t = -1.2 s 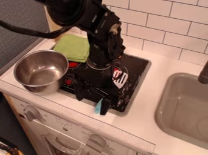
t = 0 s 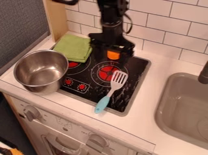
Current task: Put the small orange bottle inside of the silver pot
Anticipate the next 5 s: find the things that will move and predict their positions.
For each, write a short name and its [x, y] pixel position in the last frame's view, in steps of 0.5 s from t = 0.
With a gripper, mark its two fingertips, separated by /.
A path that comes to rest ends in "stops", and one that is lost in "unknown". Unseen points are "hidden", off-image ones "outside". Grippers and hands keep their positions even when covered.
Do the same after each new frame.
small orange bottle with green top: [113, 50] [115, 49] [116, 47] [116, 47] [118, 47] [121, 46] [122, 46] stops
black robot gripper: [98, 61]/[123, 66] [104, 55]/[127, 59] [109, 49]/[131, 53] [108, 42]/[129, 46] [107, 42]/[126, 46] [112, 51]/[127, 55] [110, 51]/[126, 55] [108, 49]/[128, 54] [109, 49]/[130, 53] [109, 46]/[130, 50] [111, 43]/[130, 46]

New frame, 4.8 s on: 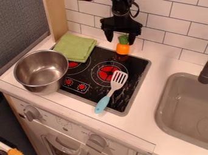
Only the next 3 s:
small orange bottle with green top: [123, 45] [122, 45] [108, 47] [75, 50] [58, 59] [43, 70] [42, 74]
black robot gripper: [110, 42]/[131, 45] [113, 45]/[129, 48] [101, 47]/[115, 50] [67, 50]/[82, 53] [48, 58]/[63, 62] [31, 68]/[48, 74] [26, 71]/[45, 77]

